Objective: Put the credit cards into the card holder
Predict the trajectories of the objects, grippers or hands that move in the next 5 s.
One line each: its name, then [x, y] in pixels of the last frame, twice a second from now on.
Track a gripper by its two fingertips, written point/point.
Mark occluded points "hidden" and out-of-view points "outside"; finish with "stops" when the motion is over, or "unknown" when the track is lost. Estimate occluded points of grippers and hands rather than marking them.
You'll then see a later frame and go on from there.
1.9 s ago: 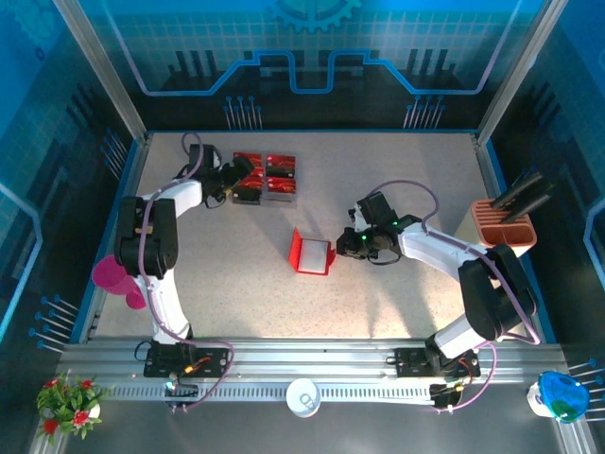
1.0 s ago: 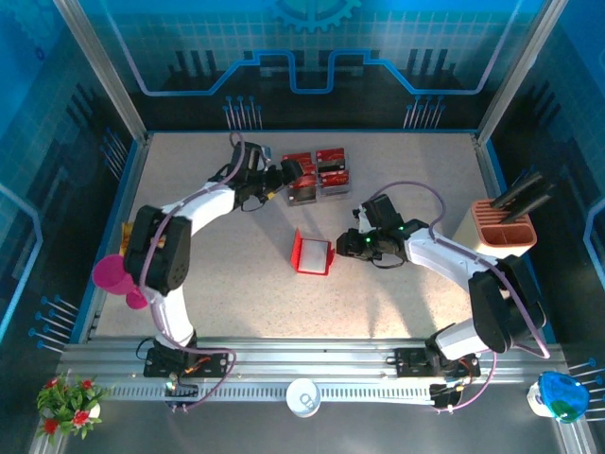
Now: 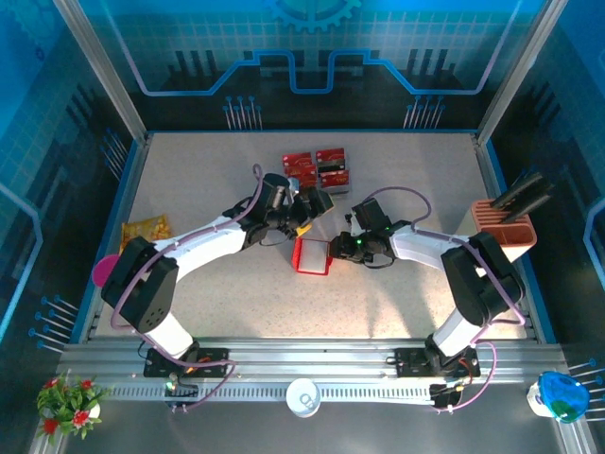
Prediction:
robot's left gripper: [311, 224]/[332, 206] [298, 236]/[324, 224] [283, 255]/[311, 246] [280, 259]/[307, 249] [278, 259]/[306, 250] [277, 260]/[305, 252] [277, 260]/[306, 254] [276, 260]/[306, 256] [276, 261]/[301, 259] [276, 261]/[298, 260] [276, 260]/[306, 257]
robot's right gripper: [331, 254]/[341, 256] [334, 255]/[337, 255] [334, 255]/[338, 256] [328, 239]/[332, 240] [321, 247]/[324, 248] [321, 250]/[323, 250] [318, 250]/[321, 251] [314, 248]/[316, 249] stops

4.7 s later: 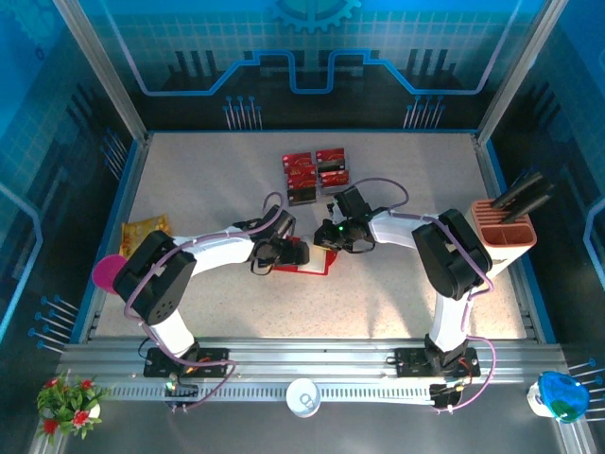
robot's left gripper: [276, 261]/[302, 259] [276, 260]/[306, 257] [276, 261]/[304, 258] [276, 262]/[298, 261] [276, 262]/[298, 260] [276, 261]/[299, 260] [275, 261]/[302, 259] [251, 258]/[282, 252] [234, 256]/[264, 245] [237, 255]/[266, 247] [241, 261]/[270, 255]
robot's right gripper: [315, 244]/[318, 245] [315, 245]/[317, 246] [308, 246]/[310, 246] [306, 244]/[312, 246] [305, 242]/[315, 246] [303, 240]/[313, 245] [293, 235]/[302, 240] [284, 233]/[294, 239] [268, 232]/[279, 238] [264, 237]/[275, 244] [264, 236]/[274, 243]

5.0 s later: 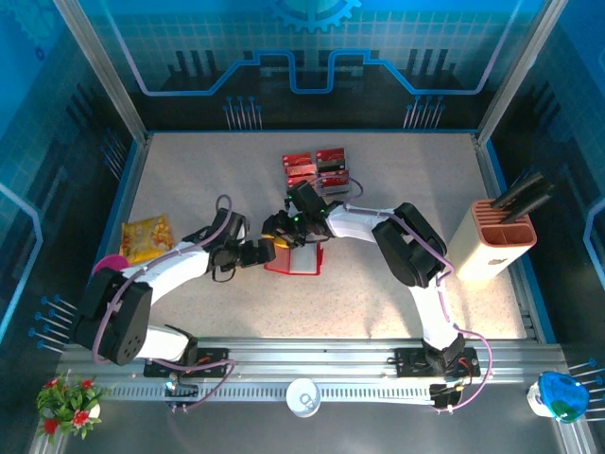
robot's right gripper: [264, 236]/[274, 243] [277, 214]/[287, 222] [303, 168]/[316, 170] [305, 181]/[317, 176] [312, 190]/[322, 184] [329, 198]/[340, 191] [328, 195]/[339, 188] [328, 197]/[339, 190] [330, 195]/[340, 189] [331, 198]/[337, 193] [334, 194]/[335, 194]

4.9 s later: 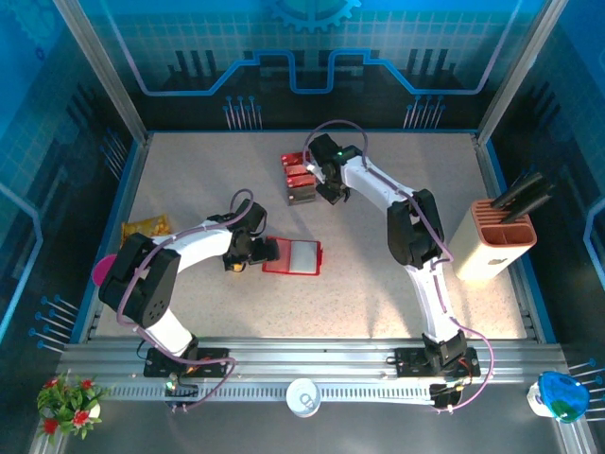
robot's left gripper: [241, 264]/[272, 258] [241, 264]/[272, 258] [241, 264]/[272, 258] [241, 264]/[272, 258] [241, 264]/[272, 258] [241, 264]/[272, 258] [241, 264]/[272, 259] [242, 264]/[273, 258] [255, 230]/[283, 219] [249, 183]/[269, 162] [268, 177]/[286, 155]
robot's right gripper: [335, 193]/[336, 192] [332, 193]/[333, 193] [339, 171]/[351, 166] [344, 172]/[359, 172] [351, 182]/[365, 183] [348, 179]/[362, 182] [344, 178]/[358, 180] [351, 188]/[365, 191] [348, 194]/[362, 197] [355, 202]/[370, 206] [368, 208]/[384, 212]

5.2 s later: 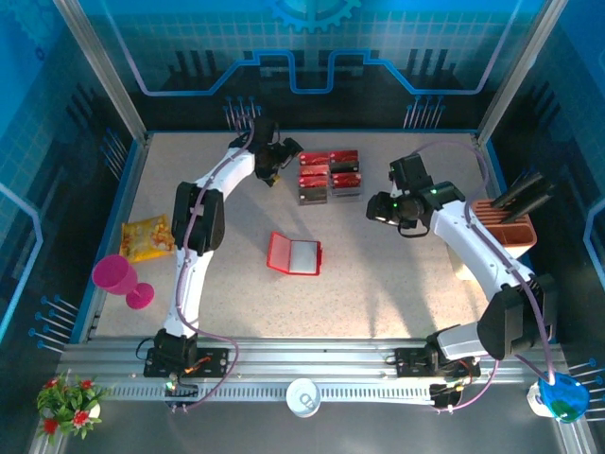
clear card rack with red and black cards: [330, 177] [338, 179] [339, 180] [339, 180] [339, 180] [339, 180] [337, 181] [331, 188] [327, 196] stops
black credit card: [344, 166] [353, 170] hidden hidden [354, 170] [354, 170] [351, 171] [348, 182] [344, 194] [344, 195] hidden
robot's left gripper: [279, 177]/[298, 156] [276, 178]/[296, 158] [260, 209]/[286, 192] [262, 239]/[292, 232] [260, 245]/[290, 239] [260, 246]/[290, 241] [259, 249]/[289, 244] [259, 250]/[289, 245] [259, 251]/[289, 247] [250, 250]/[281, 244] [245, 254]/[275, 247]
robot's right gripper: [372, 213]/[388, 217] [363, 209]/[379, 211] [336, 184]/[351, 183] [340, 190]/[354, 186] [360, 171]/[375, 174] [370, 150]/[374, 154] [361, 158]/[363, 160] [361, 175]/[363, 177] [357, 189]/[360, 192] [344, 176]/[354, 178] [313, 212]/[322, 207]

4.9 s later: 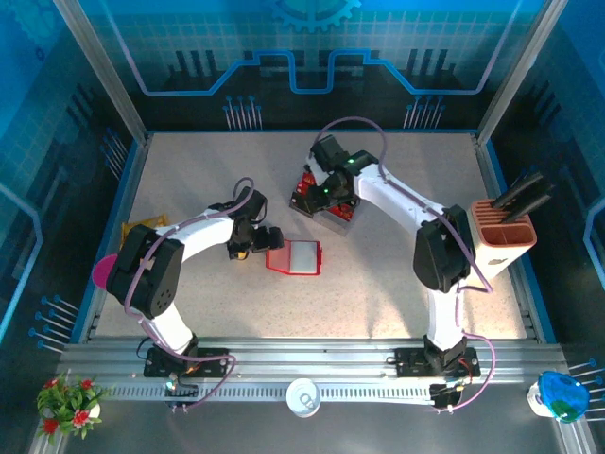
black credit card: hidden hidden hidden hidden hidden [310, 205] [303, 236] [300, 236] [297, 236] [294, 238] [292, 241]
robot's left gripper: [246, 253]/[276, 246] [244, 255]/[275, 249] [244, 255]/[275, 248] [244, 255]/[275, 248] [245, 254]/[275, 248] [245, 251]/[276, 245] [235, 256]/[267, 253] [238, 247]/[271, 243] [240, 261]/[273, 257] [233, 268]/[265, 265] [231, 270]/[263, 268]
robot's right gripper: [313, 206]/[323, 203] [318, 219]/[326, 212] [323, 222]/[331, 215] [327, 223]/[330, 221] [327, 218]/[328, 217] [317, 203]/[318, 203] [308, 234]/[309, 234] [309, 238]/[309, 238] [305, 237]/[306, 237] [300, 236]/[301, 236] [297, 241]/[297, 241]

